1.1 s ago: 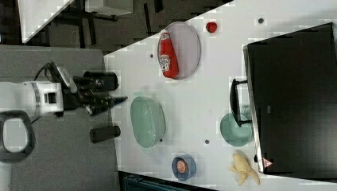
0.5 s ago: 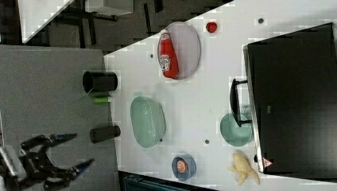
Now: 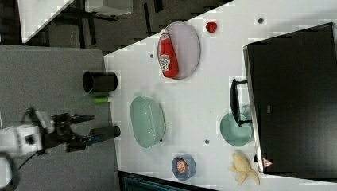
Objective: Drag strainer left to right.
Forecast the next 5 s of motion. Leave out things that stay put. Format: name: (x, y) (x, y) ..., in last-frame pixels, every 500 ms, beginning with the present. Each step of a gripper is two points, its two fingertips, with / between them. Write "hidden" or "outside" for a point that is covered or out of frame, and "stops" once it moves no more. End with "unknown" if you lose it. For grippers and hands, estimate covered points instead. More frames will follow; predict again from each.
green oval strainer: (147, 121) (147, 121) (147, 121) (147, 121) (147, 121) (150, 120) (153, 119) (160, 118) (169, 117) (179, 116) (186, 116)
black robot gripper: (95, 117)/(107, 137) (114, 115)/(122, 134) (133, 113)/(137, 131) (144, 110)/(147, 129) (150, 107)/(153, 126) (154, 105)/(156, 126) (158, 104)/(159, 126) (166, 103)/(166, 125) (176, 101)/(176, 124) (187, 100)/(187, 124) (192, 100)/(193, 124)

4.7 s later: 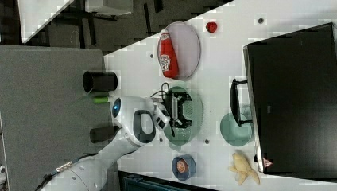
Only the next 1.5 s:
green oval strainer: (183, 116) (189, 116) (195, 117) (201, 117)

